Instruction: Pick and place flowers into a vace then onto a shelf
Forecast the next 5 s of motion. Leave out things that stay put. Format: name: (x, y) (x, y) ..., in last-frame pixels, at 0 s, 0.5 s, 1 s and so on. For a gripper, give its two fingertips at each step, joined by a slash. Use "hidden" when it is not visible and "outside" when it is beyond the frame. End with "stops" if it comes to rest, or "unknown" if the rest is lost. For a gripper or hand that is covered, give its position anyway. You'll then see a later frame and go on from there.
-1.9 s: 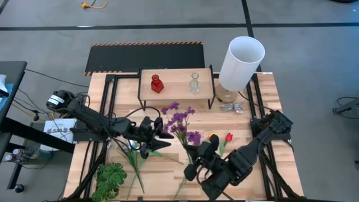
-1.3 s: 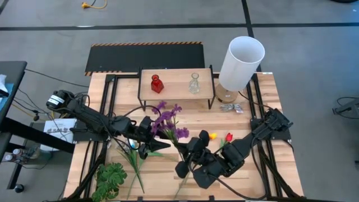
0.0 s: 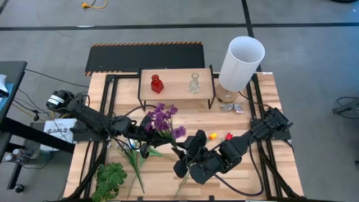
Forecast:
purple flower bunch: (167, 127) (164, 122) (159, 99) (142, 54) (142, 51) (139, 48) (141, 47) (144, 46) (145, 44) (145, 47) (152, 52)
robot's left gripper: (173, 141)/(173, 141) (172, 136)/(172, 137) (166, 110)/(166, 110) (149, 66)/(149, 66) (147, 62)/(147, 62) (145, 60)/(145, 60) (145, 58)/(145, 58) (152, 57)/(152, 57) (150, 56)/(150, 56) (148, 57)/(148, 57) (155, 62)/(155, 62)
robot's right gripper: (172, 147)/(175, 144) (186, 161)/(190, 155) (210, 164)/(214, 160) (212, 168)/(213, 165) (192, 168)/(192, 168) (169, 148)/(169, 148) (209, 126)/(209, 126) (213, 130)/(213, 130) stops

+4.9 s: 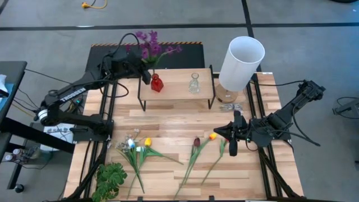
robot's left gripper: (155, 63)/(155, 63) (152, 64)/(153, 64) (153, 64)/(153, 64) (152, 64)/(154, 66) (148, 65)/(152, 69) (138, 70)/(142, 73) (131, 81)/(134, 84) (136, 96)/(137, 100) (140, 112)/(140, 117) (135, 122)/(134, 127) (132, 118)/(132, 124)
robot's right gripper: (214, 130)/(214, 130) (213, 129)/(213, 129) (213, 130)/(213, 130) (213, 130)/(213, 130) (213, 130)/(213, 130) (213, 131)/(213, 131) (217, 137)/(217, 137) (222, 146)/(222, 146) (224, 158)/(224, 158) (220, 166)/(220, 166) (225, 160)/(225, 160)

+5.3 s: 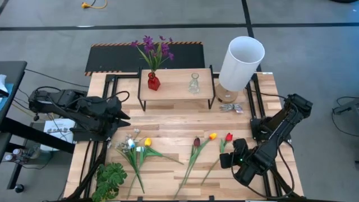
red tulip: (219, 155) (219, 155) (219, 155) (219, 155) (218, 155) (215, 154) (208, 159) (189, 162) (178, 150) (180, 127) (172, 118)
robot's left gripper: (130, 119)/(131, 124) (130, 124)/(131, 129) (131, 124)/(132, 129) (131, 124)/(132, 129) (131, 124)/(132, 129) (131, 124)/(132, 129) (132, 126)/(132, 131) (138, 129)/(136, 135) (140, 128)/(137, 134) (143, 116)/(141, 122) (151, 119)/(149, 124)
robot's right gripper: (229, 157)/(229, 157) (225, 161)/(226, 161) (219, 157)/(224, 157) (219, 156)/(225, 156) (219, 157)/(221, 157) (217, 154)/(217, 154) (212, 159)/(212, 159) (189, 162)/(189, 162) (171, 148)/(171, 148) (181, 124)/(181, 124) (170, 118)/(170, 118)

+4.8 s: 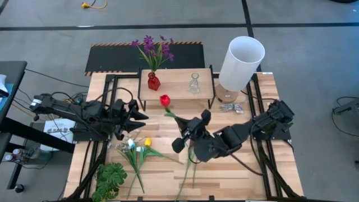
red tulip: (177, 120) (164, 117) (156, 114) (152, 111) (150, 110) (149, 111) (150, 110) (153, 112) (138, 89) (125, 68) (119, 56)
robot's left gripper: (148, 118)/(146, 123) (151, 116)/(148, 122) (152, 115)/(150, 121) (157, 119)/(154, 124) (157, 114)/(155, 119) (158, 114)/(156, 118) (157, 116)/(157, 116) (158, 116)/(158, 116) (151, 100)/(151, 100) (130, 73)/(131, 73) (124, 61)/(124, 61)
robot's right gripper: (175, 118)/(175, 118) (166, 117)/(166, 117) (157, 118)/(157, 118) (154, 114)/(154, 114) (153, 115)/(153, 115) (153, 115)/(153, 115) (153, 115)/(153, 114) (155, 122)/(157, 118) (171, 147)/(174, 141) (197, 150)/(200, 146) (200, 149)/(202, 146)

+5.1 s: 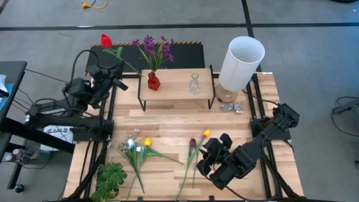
red tulip: (119, 54) (131, 51) (136, 50) (139, 52) (142, 55) (144, 57) stops
robot's left gripper: (125, 60)/(125, 60) (134, 56)/(134, 56) (137, 57)/(137, 57) (139, 59)/(139, 59) (142, 62)/(142, 62) (144, 63)/(144, 63) (143, 63)/(145, 64) (136, 65)/(140, 67) (136, 78)/(137, 81) (139, 117)/(137, 121) (144, 130)/(143, 135)
robot's right gripper: (200, 149)/(202, 146) (199, 151)/(202, 148) (199, 152)/(202, 149) (199, 152)/(202, 149) (199, 152)/(201, 149) (199, 152)/(201, 149) (199, 152)/(201, 149) (200, 155)/(202, 152) (199, 155)/(202, 152) (197, 159)/(200, 157) (202, 164)/(206, 163)

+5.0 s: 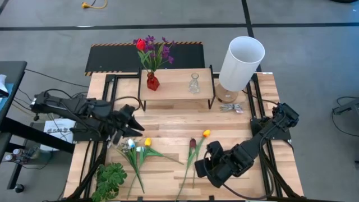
purple flower bunch: (154, 54) (156, 55) (158, 55) (159, 56) stops
robot's right gripper: (202, 164)/(206, 163) (200, 166)/(203, 164) (197, 162)/(200, 162) (192, 160)/(196, 160) (191, 159)/(195, 159) (189, 156)/(193, 156) (187, 155)/(190, 156) (187, 156)/(191, 156) (185, 156)/(191, 156) (187, 153)/(188, 153) (184, 145)/(184, 145)

